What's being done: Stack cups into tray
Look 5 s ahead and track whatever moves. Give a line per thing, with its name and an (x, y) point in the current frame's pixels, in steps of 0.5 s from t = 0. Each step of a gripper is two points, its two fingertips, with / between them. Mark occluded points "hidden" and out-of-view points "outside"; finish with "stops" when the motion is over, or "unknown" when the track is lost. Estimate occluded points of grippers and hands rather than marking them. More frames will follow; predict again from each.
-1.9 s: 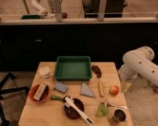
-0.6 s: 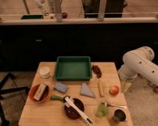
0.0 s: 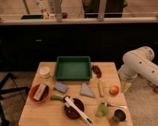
robot's right gripper: (122, 91)/(118, 73) (125, 94)/(115, 76) (133, 101)/(116, 86) (133, 101)/(116, 86) (135, 108)/(119, 90) (131, 113)/(113, 98) (131, 114)/(113, 100) (131, 114)/(113, 100) (134, 120)/(117, 103) (132, 120)/(116, 102) (134, 123)/(117, 106)

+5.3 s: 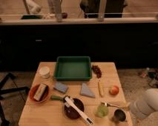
dark metal cup: (119, 116) (119, 116) (119, 116) (120, 118) (121, 119) (122, 120) (123, 118) (123, 114) (119, 109) (117, 108) (115, 107)
robot's right gripper: (136, 125)/(118, 107) outside/(120, 111) outside/(118, 114) outside/(117, 115) outside/(121, 119) (127, 125)/(126, 123) (129, 123)/(127, 122) (129, 119)/(128, 118) (124, 113)/(123, 112) (122, 111)/(121, 110) (120, 111)/(119, 110)

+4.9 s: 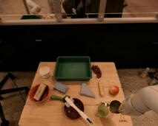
dark metal cup: (116, 107) (113, 107) (109, 106) (105, 108) (104, 109) (103, 110) (103, 110) (105, 112) stops
translucent green cup: (102, 111) (102, 111) (102, 111) (102, 111) (102, 111) (102, 112) (102, 112) (104, 114) stops
robot's right gripper: (121, 111)/(120, 110) (119, 111)/(117, 110) (114, 110)/(113, 109) (110, 111)/(109, 110) (109, 112)/(108, 111) (111, 114)/(106, 111) (117, 117)/(101, 107) (119, 117)/(100, 106) (119, 117)/(100, 106) (120, 117)/(101, 106) (120, 117)/(101, 106)

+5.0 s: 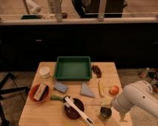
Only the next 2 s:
robot's right gripper: (120, 117)/(101, 106) (120, 117)/(101, 106) (117, 116)/(103, 107) (117, 116)/(103, 107) (118, 117)/(104, 108)

